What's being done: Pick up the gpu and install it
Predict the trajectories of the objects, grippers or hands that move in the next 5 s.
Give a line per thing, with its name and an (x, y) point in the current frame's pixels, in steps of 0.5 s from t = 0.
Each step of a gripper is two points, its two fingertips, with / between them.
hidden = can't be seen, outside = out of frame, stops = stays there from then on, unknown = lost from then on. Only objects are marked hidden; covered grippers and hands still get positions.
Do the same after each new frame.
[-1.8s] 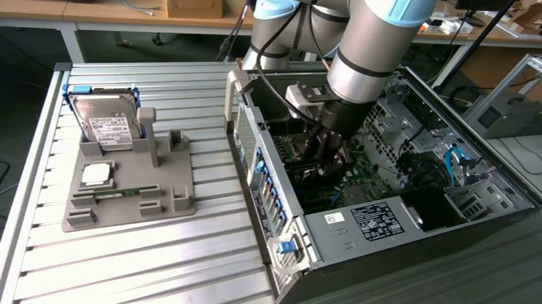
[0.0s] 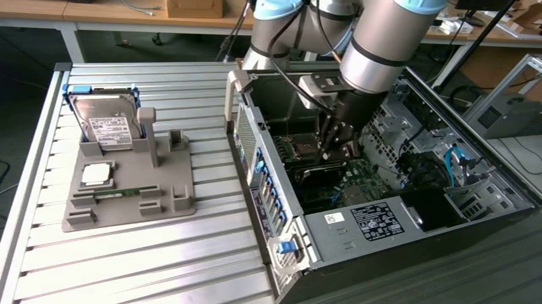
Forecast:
gripper: (317, 161)/(317, 162) (328, 160)/(328, 161) (336, 160)/(336, 160) (338, 160)/(338, 160) (338, 159)/(338, 160) (338, 159)/(338, 160) (332, 160)/(332, 161) (322, 162)/(322, 162) (313, 163)/(313, 163) (308, 164)/(308, 165) (304, 166)/(304, 166)

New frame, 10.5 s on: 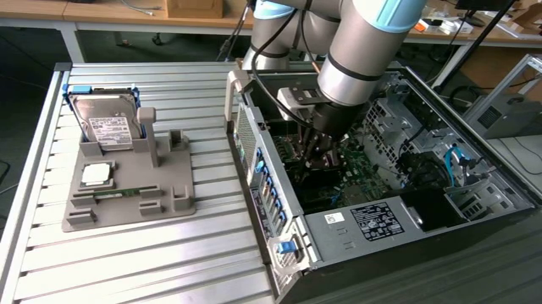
gripper: (300, 169)/(300, 170) (298, 170)/(298, 170) (297, 170)/(297, 170) (297, 170)/(297, 171) (296, 171)/(296, 171) (295, 171)/(295, 171) (295, 172)/(295, 172) (297, 167)/(297, 167) (302, 165)/(303, 165) (313, 163)/(313, 164) (323, 162)/(323, 162)

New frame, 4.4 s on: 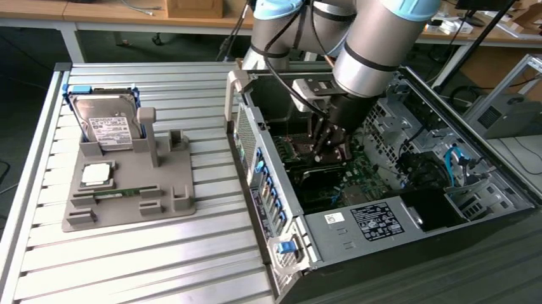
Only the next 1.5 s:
gripper: (311, 164)/(311, 164) (321, 162)/(321, 163) (332, 161)/(332, 161) (342, 160)/(342, 160)

